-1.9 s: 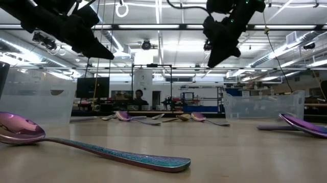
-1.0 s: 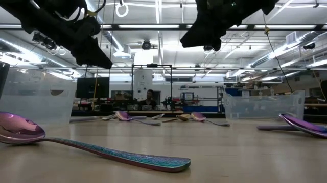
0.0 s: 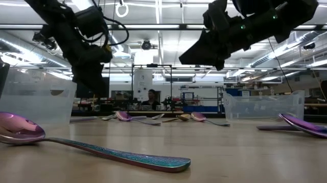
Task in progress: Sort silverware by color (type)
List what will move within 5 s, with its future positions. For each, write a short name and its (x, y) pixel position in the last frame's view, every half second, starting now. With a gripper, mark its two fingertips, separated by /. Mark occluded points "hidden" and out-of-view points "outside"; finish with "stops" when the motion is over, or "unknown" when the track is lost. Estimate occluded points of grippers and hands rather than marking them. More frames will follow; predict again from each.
gray-handled silver spoon: (93, 118) (94, 118) (94, 118) (96, 117) (97, 109) (99, 92) (91, 74) (67, 52) (31, 64) (14, 82) (15, 91)
iridescent purple spoon: (134, 119) (136, 119) (138, 119) (147, 120) (151, 120) stops
robot's left gripper: (102, 97)/(104, 96) (89, 112)/(93, 113) (83, 123)/(85, 124) (86, 122)/(87, 123) (95, 109)/(96, 109) (96, 93)/(96, 93) (89, 74)/(89, 72) (61, 50)/(60, 47) (10, 60)/(5, 58) outside outside
robot's right gripper: (179, 61)/(181, 64) (176, 65)/(178, 68) (176, 65)/(177, 68) (176, 65)/(177, 68) (177, 66)/(178, 69) (179, 70)/(180, 73) (179, 71)/(180, 74) (179, 70)/(181, 73) (176, 64)/(177, 66) stops

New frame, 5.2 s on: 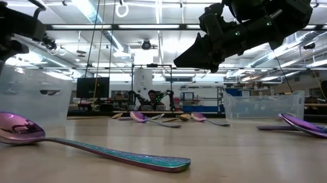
gray-handled silver spoon: (15, 94) (18, 113) (21, 117) (24, 121) stops
robot's left gripper: outside outside outside outside (17, 78)/(10, 75) (50, 82)/(47, 80) (80, 80)/(80, 80) (109, 69)/(109, 69) (127, 64)/(128, 64) (136, 88)/(138, 88) (139, 97)/(141, 97)

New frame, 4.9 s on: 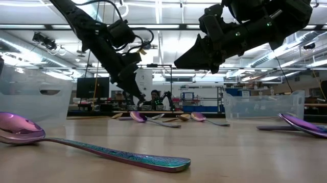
gray-handled silver spoon: (142, 117) (142, 117) (142, 117) (142, 117) (141, 117) (139, 118) (139, 111) (143, 100) (139, 83) (124, 55) (110, 26)
robot's left gripper: (138, 96)/(140, 96) (139, 109)/(142, 109) (140, 114)/(143, 114) (137, 116)/(140, 117) (131, 120)/(134, 121) (130, 121)/(131, 122) (134, 110)/(135, 110) (134, 97)/(134, 97) (128, 80)/(128, 79) (115, 56)/(114, 55) (99, 26)/(97, 24)

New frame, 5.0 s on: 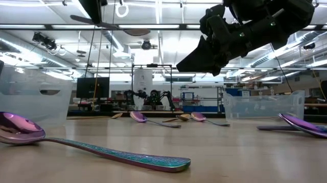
gray-handled silver spoon: (110, 26) (84, 29) (54, 37) (27, 55) (13, 80) (14, 111) (22, 119) stops
robot's left gripper: (99, 26)/(97, 24) (68, 26)/(66, 25) (38, 35)/(34, 33) (5, 52)/(1, 51) outside outside outside (26, 75)/(22, 73) (63, 80)/(62, 80) (77, 86)/(77, 87) (90, 90)/(91, 90)
robot's right gripper: (177, 68)/(178, 71) (176, 66)/(177, 69) (176, 65)/(177, 67) (176, 64)/(177, 67) (175, 64)/(176, 66) (175, 62)/(176, 65) (175, 62)/(176, 65) (174, 61)/(176, 64) (174, 61)/(175, 64) (175, 59)/(176, 62) (176, 58)/(176, 61)

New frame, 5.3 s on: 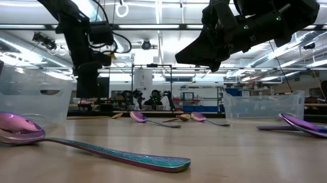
gold spoon: (96, 117) (96, 117) (96, 117) (96, 117) (99, 114) (108, 107) (125, 97) (139, 82) (152, 68) (164, 53) (169, 51)
robot's left gripper: (93, 97)/(95, 97) (91, 110)/(92, 110) (90, 118)/(91, 119) (89, 121)/(89, 121) (91, 120)/(91, 120) (103, 108)/(103, 108) (122, 96)/(122, 96) (137, 79)/(136, 80) (145, 68)/(145, 68) (159, 52)/(159, 53) (161, 48)/(161, 49)
robot's right gripper: (176, 59)/(177, 62) (177, 59)/(177, 62) (178, 60)/(178, 63) (178, 59)/(179, 62) (179, 60)/(179, 63) (181, 68)/(182, 71) (178, 75)/(179, 79) (167, 64)/(170, 72) (162, 57)/(167, 69) (159, 46)/(162, 57) (160, 48)/(161, 54)

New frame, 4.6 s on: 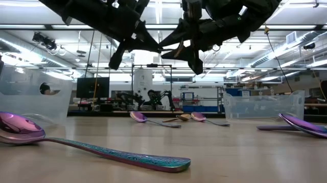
gold spoon: (167, 50) (169, 51) (176, 63) (183, 75) (203, 83) (231, 78) (250, 82) (264, 91) (272, 103) (270, 113) (270, 113)
robot's left gripper: (161, 49)/(161, 50) (161, 48)/(161, 49) (163, 43)/(159, 54) (161, 41)/(160, 47) (163, 46)/(163, 42) (163, 46)/(164, 40) (163, 44)/(165, 35) (161, 40)/(162, 29) (154, 37)/(154, 24) (138, 56)/(138, 47) (128, 79)/(128, 77)
robot's right gripper: (159, 46)/(162, 57) (161, 50)/(161, 54) (163, 58)/(163, 59) (173, 76)/(173, 77) (196, 84)/(197, 85) (225, 79)/(225, 79) (255, 86)/(256, 86) (266, 97)/(267, 97) (265, 106)/(266, 106) (262, 108)/(264, 108) (253, 102)/(256, 102)

